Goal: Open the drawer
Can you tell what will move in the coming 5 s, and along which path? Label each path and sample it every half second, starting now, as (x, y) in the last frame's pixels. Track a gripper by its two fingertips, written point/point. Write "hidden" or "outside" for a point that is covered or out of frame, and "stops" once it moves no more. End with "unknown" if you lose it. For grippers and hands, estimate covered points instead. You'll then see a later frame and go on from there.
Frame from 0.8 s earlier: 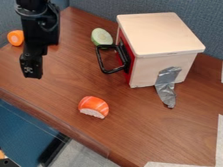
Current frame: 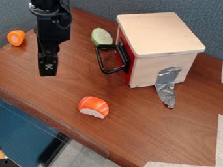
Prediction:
red-fronted wooden drawer: (146, 54) (146, 54) (146, 54) (146, 54) (146, 54) (146, 54) (146, 54) (146, 54) (145, 53) (136, 54) (119, 55)
black robot gripper: (51, 57)/(49, 75) (54, 54)/(60, 70) (54, 51)/(65, 67) (53, 48)/(67, 66) (58, 48)/(73, 64) (70, 47)/(90, 59) (82, 46)/(106, 54) (80, 56)/(104, 62) (84, 61)/(101, 65) (81, 60)/(88, 62) (64, 61)/(70, 62)

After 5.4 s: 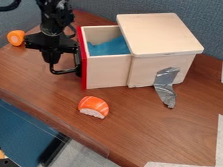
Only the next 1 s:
black robot gripper: (48, 63)/(55, 64) (43, 62)/(55, 64) (40, 55)/(63, 60)

